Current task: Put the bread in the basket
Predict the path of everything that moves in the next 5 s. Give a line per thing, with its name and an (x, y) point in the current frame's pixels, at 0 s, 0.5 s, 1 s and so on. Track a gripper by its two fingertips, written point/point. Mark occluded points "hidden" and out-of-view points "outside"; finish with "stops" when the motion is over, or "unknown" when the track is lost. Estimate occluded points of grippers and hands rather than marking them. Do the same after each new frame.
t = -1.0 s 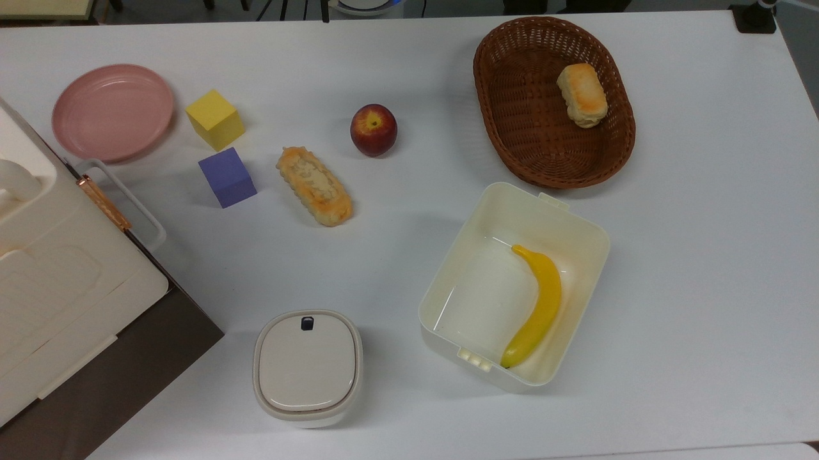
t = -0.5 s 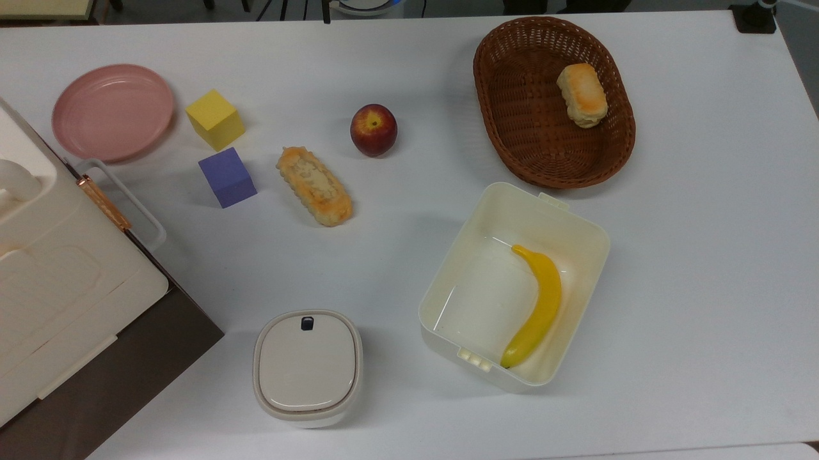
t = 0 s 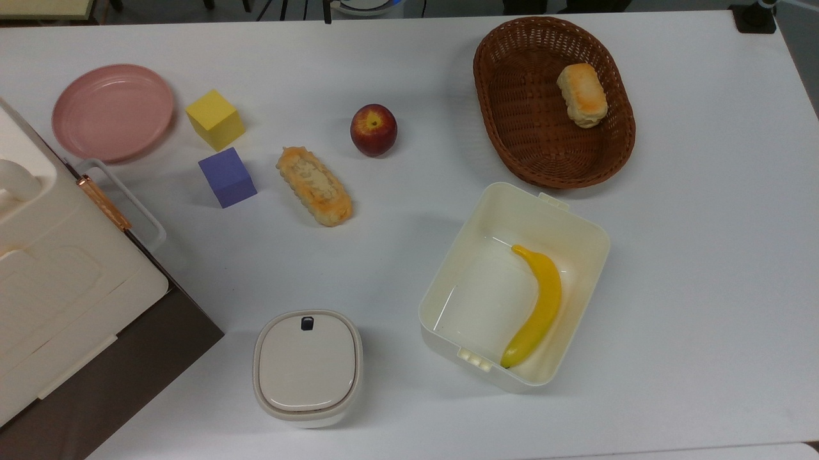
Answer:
long bread pastry: (315, 187) (315, 187) (315, 187) (315, 187) (315, 187) (315, 187) (315, 187) (313, 189) (344, 158) (459, 104) (538, 79)
robot gripper: (248, 11)/(328, 23) (248, 14)/(327, 25) (245, 22)/(323, 30) (245, 51)/(320, 57) (251, 104)/(319, 108) (263, 151)/(323, 152) (277, 180)/(332, 169) (296, 189)/(328, 179) (326, 156)/(360, 145) (440, 105)/(472, 90) (521, 74)/(555, 58)

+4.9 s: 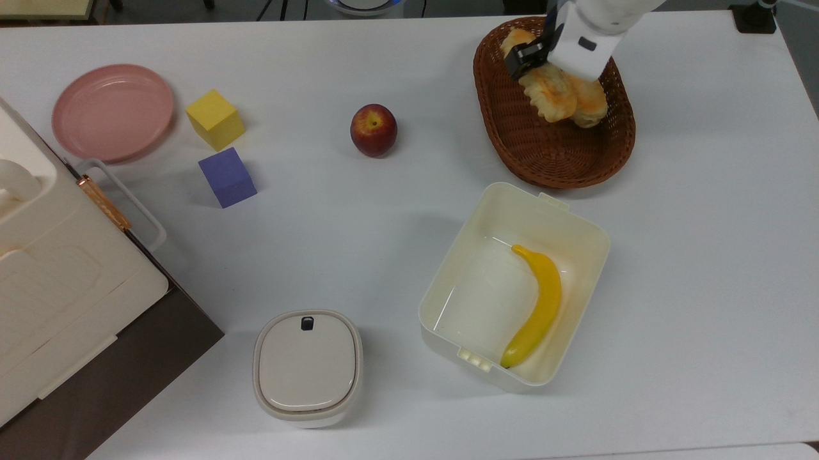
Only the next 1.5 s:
long bread pastry: (539, 75) (528, 106) stops
robot gripper: (522, 74)/(553, 59) (508, 79)/(565, 53) (406, 88)/(471, 76) (298, 46)/(374, 57)

